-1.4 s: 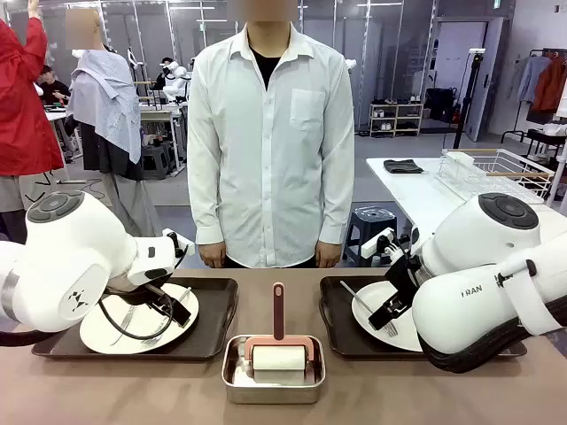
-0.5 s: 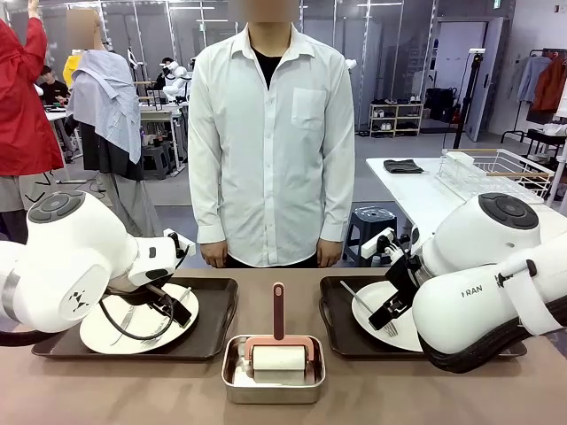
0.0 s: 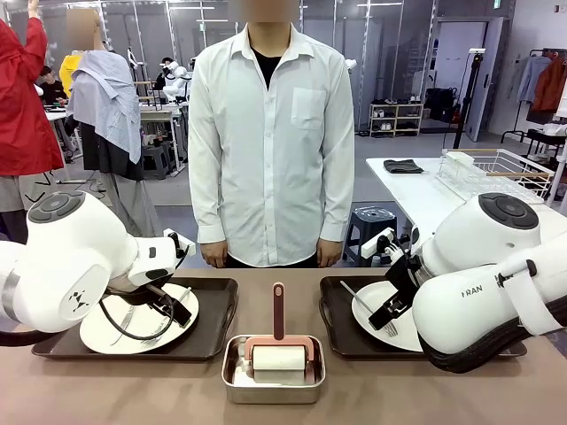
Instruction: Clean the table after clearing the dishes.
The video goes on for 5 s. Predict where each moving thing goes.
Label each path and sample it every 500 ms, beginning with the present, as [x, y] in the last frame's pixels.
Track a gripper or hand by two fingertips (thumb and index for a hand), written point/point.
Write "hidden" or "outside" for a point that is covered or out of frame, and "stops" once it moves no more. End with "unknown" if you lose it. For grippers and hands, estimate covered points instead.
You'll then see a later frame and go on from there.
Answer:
hand on the left: [224, 262]/[220, 268] [224, 262]/[220, 268] [224, 262]/[220, 268] [224, 262]/[220, 268] [224, 262]/[220, 268] [224, 262]/[220, 268] [235, 261]/[230, 267] [248, 259]/[244, 266] [293, 256]/[293, 265] [315, 279]/[314, 295] [323, 287]/[320, 300]
hand on the right: [319, 262]/[323, 268] [319, 262]/[323, 268] [319, 262]/[323, 268] [319, 262]/[323, 268] [319, 262]/[323, 268] [319, 262]/[323, 268] [330, 261]/[334, 268] [344, 260]/[348, 267] [395, 253]/[397, 261] [453, 263]/[466, 272] [445, 266]/[458, 269]
robot's left gripper: [184, 323]/[156, 303] [184, 323]/[156, 303] [184, 320]/[157, 300] [183, 277]/[157, 267] [119, 240]/[106, 255] [36, 236]/[32, 268] outside stops
robot's right gripper: [406, 304]/[377, 325] [406, 304]/[377, 325] [405, 304]/[376, 325] [412, 277]/[383, 286] [464, 265]/[442, 244] [558, 267]/[545, 233] outside stops

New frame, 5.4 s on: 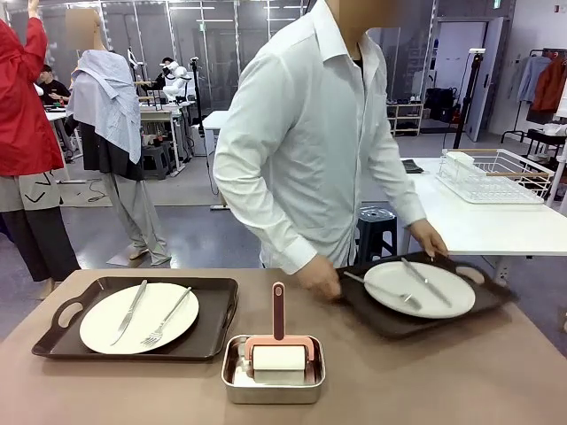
dark brown tray: [423, 295] [427, 221] [417, 201] [421, 190] [425, 187] stops
white plate: [419, 290] [427, 217] [414, 198] [416, 188] [420, 185] stops
metal fork: [384, 290] [420, 225] [407, 202] [410, 190] [414, 187] hidden hidden hidden hidden hidden hidden
metal knife: [426, 282] [423, 212] [410, 194] [412, 185] [416, 182] hidden hidden hidden [416, 182] stops
dark gray cloth: [403, 166] [403, 166] [403, 166] [403, 166] [403, 166] hidden hidden hidden hidden [429, 138] hidden
hand on the left: [340, 287]/[336, 298] [404, 236]/[397, 244] [415, 212]/[410, 219] [426, 199]/[421, 208] [430, 195]/[424, 205] outside outside outside outside outside outside
hand on the right: [432, 255]/[445, 257] [392, 199]/[401, 197] outside outside outside outside outside outside outside outside outside
robot's right gripper: outside outside outside outside [509, 238]/[495, 211] [385, 242]/[366, 232] [368, 256]/[347, 255] [371, 254]/[350, 252] [338, 252]/[321, 258] [296, 263]/[285, 275] [285, 279]/[278, 292]

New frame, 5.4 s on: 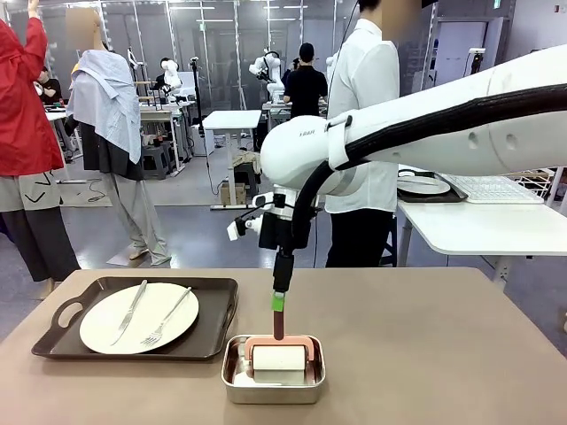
pink lint roller: [279, 335] [279, 335] [279, 335] [279, 334] [277, 331] [278, 318] [312, 292] [353, 292] [354, 298] [353, 303] [354, 311]
metal knife: [416, 182] hidden hidden hidden hidden hidden hidden hidden hidden hidden [467, 136]
dark gray cloth: hidden hidden hidden hidden hidden hidden hidden hidden hidden [411, 134] [408, 147]
robot's right gripper: [280, 293]/[276, 308] [279, 307]/[279, 322] [279, 310]/[278, 322] [278, 316]/[279, 320] [279, 316]/[279, 319] [277, 298]/[277, 301] [319, 249]/[316, 251] [371, 275]/[365, 274] [372, 274]/[365, 273] [370, 282]/[363, 280] [374, 293]/[367, 290]

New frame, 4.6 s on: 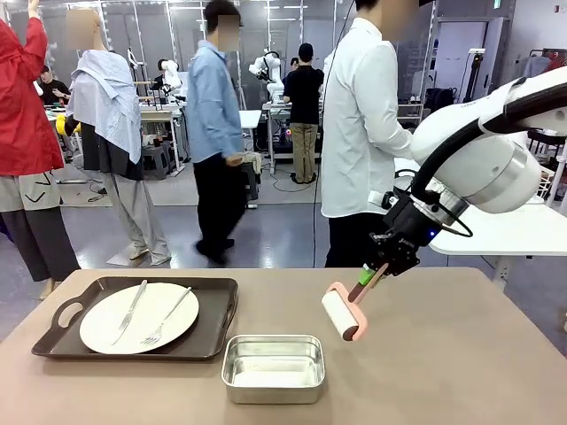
pink lint roller: [353, 304] [354, 313] [353, 323] [380, 322] [430, 322] [463, 322] [475, 305] [482, 281] stops
white plate: [421, 185] [421, 185] [421, 185] [421, 185] [421, 185] [417, 178] [427, 171] [436, 169] [438, 163] [439, 157] [459, 148]
metal knife: hidden [467, 136] hidden hidden [462, 156] stops
dark gray cloth: [411, 134] [408, 151] [408, 156] [399, 156] [412, 152] [416, 144] [431, 156] [430, 154] [438, 155] [445, 150] [424, 138]
hand on the left: outside [470, 124]/[475, 127] [472, 136]/[478, 138] [478, 154]/[490, 151] [433, 184]/[431, 194] [432, 177]/[428, 184] [438, 167]/[438, 174] [434, 166]/[435, 173] [433, 159]/[431, 167] [429, 155]/[426, 163] [444, 148]/[443, 156]
hand on the right: outside outside outside outside outside outside [418, 158]/[424, 157] [415, 152]/[422, 150] [421, 151]/[429, 149] [424, 149]/[432, 145] [414, 137]/[421, 134]
robot's right gripper: [370, 285]/[364, 282] [373, 296]/[366, 293] [372, 307]/[365, 303] [401, 309]/[395, 304] [450, 307]/[443, 303] [489, 306]/[481, 302] [499, 291]/[491, 288] [504, 256]/[495, 255] stops

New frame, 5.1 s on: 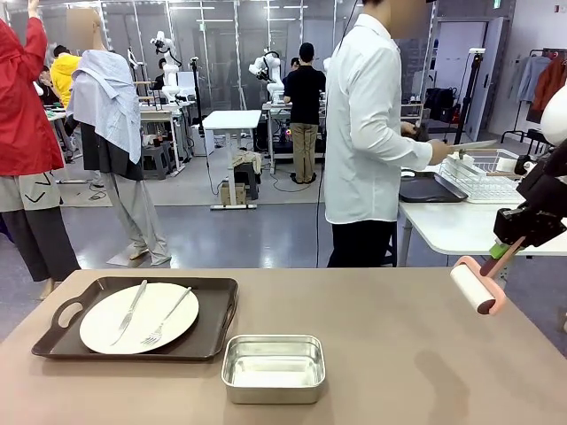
pink lint roller: [485, 278] [438, 253] [382, 270] [326, 287] [316, 290] [278, 316] [281, 326] [280, 333] stops
white plate: [464, 146] [496, 142] [503, 151] [509, 160] stops
dark gray cloth: [419, 135] hidden hidden hidden hidden [398, 166] [398, 166] hidden hidden hidden [398, 166]
hand on the left: [448, 146]/[447, 154] [493, 131]/[496, 138] [508, 140]/[514, 144] [524, 149]/[532, 151] [484, 170]/[482, 178] [404, 206]/[398, 214] [390, 216]/[376, 221] [383, 220]/[368, 224] [376, 222]/[361, 228] [254, 243]/[252, 249] [227, 232]/[225, 239]
hand on the right: [412, 135]/[418, 131] outside outside outside outside outside outside outside outside [348, 216]/[349, 222] [330, 241]/[332, 249]
robot's right gripper: [506, 256]/[497, 255] [452, 230]/[445, 231] [352, 234]/[349, 237] [333, 261]/[331, 266] [319, 262]/[318, 268] [274, 292]/[274, 298] [277, 306]/[278, 312] [277, 316]/[277, 322] [279, 299]/[277, 320] [279, 286]/[276, 307] [282, 283]/[280, 305]

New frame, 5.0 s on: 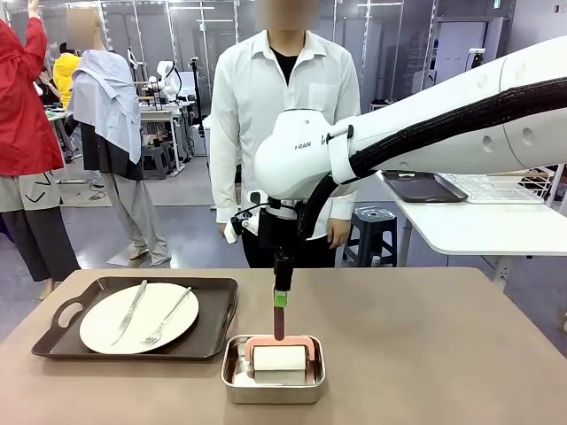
dark brown tray: [137, 319] [137, 319] [137, 319] [137, 319] [137, 319] [137, 319] [137, 319] [137, 319] [137, 319] [142, 312] [175, 280]
white plate: [139, 318] [139, 318] [139, 318] [139, 318] [139, 318] [139, 318] [139, 318] [139, 318] [139, 318] [144, 311] [174, 278]
metal fork: [166, 318] [166, 318] [166, 318] [166, 318] [166, 318] [166, 318] [166, 318] [166, 318] [166, 318] [170, 311] [198, 277]
metal knife: [129, 313] [129, 313] [129, 313] [129, 313] [129, 313] [129, 313] [129, 313] [129, 313] [129, 313] [134, 307] [162, 276]
hand on the left: [227, 232]/[225, 239] [233, 246]/[230, 255] [243, 260]/[239, 268] [231, 264]/[226, 273] [220, 265]/[215, 274] [211, 265]/[206, 275] [187, 270]/[181, 280] [142, 282]/[132, 291] [96, 293]/[84, 302] [74, 296]/[61, 301] [98, 271]/[91, 273]
hand on the right: [330, 241]/[332, 249] [336, 259]/[340, 267] [346, 266]/[351, 274] [335, 266]/[340, 274] [325, 266]/[330, 275] [316, 266]/[321, 275] [299, 271]/[305, 281] [271, 283]/[281, 296] [242, 296]/[256, 311] [228, 296]/[243, 310] [254, 268]/[264, 275]
robot's right gripper: [282, 283]/[280, 305] [282, 283]/[279, 304] [287, 274]/[281, 293] [389, 236]/[375, 227] [518, 275]/[505, 242] [562, 286]/[564, 243] stops

